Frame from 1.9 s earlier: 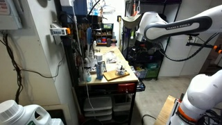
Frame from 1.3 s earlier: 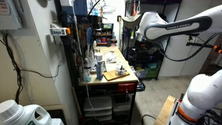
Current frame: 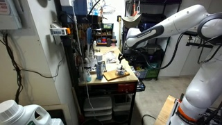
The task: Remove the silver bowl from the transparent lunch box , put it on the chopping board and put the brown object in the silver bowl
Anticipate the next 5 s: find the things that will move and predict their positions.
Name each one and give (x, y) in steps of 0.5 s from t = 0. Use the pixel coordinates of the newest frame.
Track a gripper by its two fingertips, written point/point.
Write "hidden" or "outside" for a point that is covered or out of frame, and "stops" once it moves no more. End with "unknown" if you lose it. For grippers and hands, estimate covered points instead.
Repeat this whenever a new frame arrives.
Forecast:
silver bowl: (120, 72) (120, 72) (120, 72) (120, 72) (123, 69) (122, 66) (122, 63) (121, 62) (117, 65) (114, 71) (114, 72)
small brown-tipped stick: (121, 68) (121, 68) (121, 68) (121, 68) hidden hidden (126, 69) stops
gripper: (129, 64)/(120, 63) (126, 66)/(118, 65) (124, 67)/(118, 66) (123, 67)/(118, 66) (120, 66)/(119, 66) (119, 65)/(119, 65) (118, 62)/(118, 62) (119, 60)/(119, 60) (113, 65)/(113, 65) (111, 72)/(111, 72) (112, 74)/(112, 74)

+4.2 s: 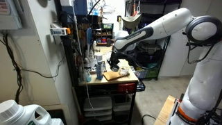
silver bowl: (115, 68) (114, 72) stops
gripper: (111, 68)/(111, 69) (112, 73)/(111, 73) (112, 75)/(112, 75) (112, 70)/(109, 71) (119, 61)/(111, 62) (122, 60)/(114, 61) (125, 63)/(116, 63) (129, 67)/(121, 66) (130, 69)/(125, 68) (131, 69)/(126, 68) (131, 69)/(127, 68)

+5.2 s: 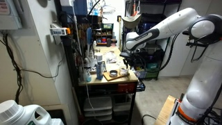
small brown-tipped stick: (126, 69) (126, 69) (126, 69) (126, 69) (126, 69) (126, 66) (122, 63) (118, 65) (115, 69) (114, 70) (112, 72)
gripper: (131, 69)/(127, 68) (131, 69)/(127, 69) (129, 69)/(127, 68) (128, 69)/(127, 69) (128, 69)/(127, 69) (127, 66)/(127, 66) (123, 60)/(123, 60) (118, 63)/(117, 63) (116, 67)/(116, 67) (115, 68)/(114, 68) (116, 67)/(112, 69)

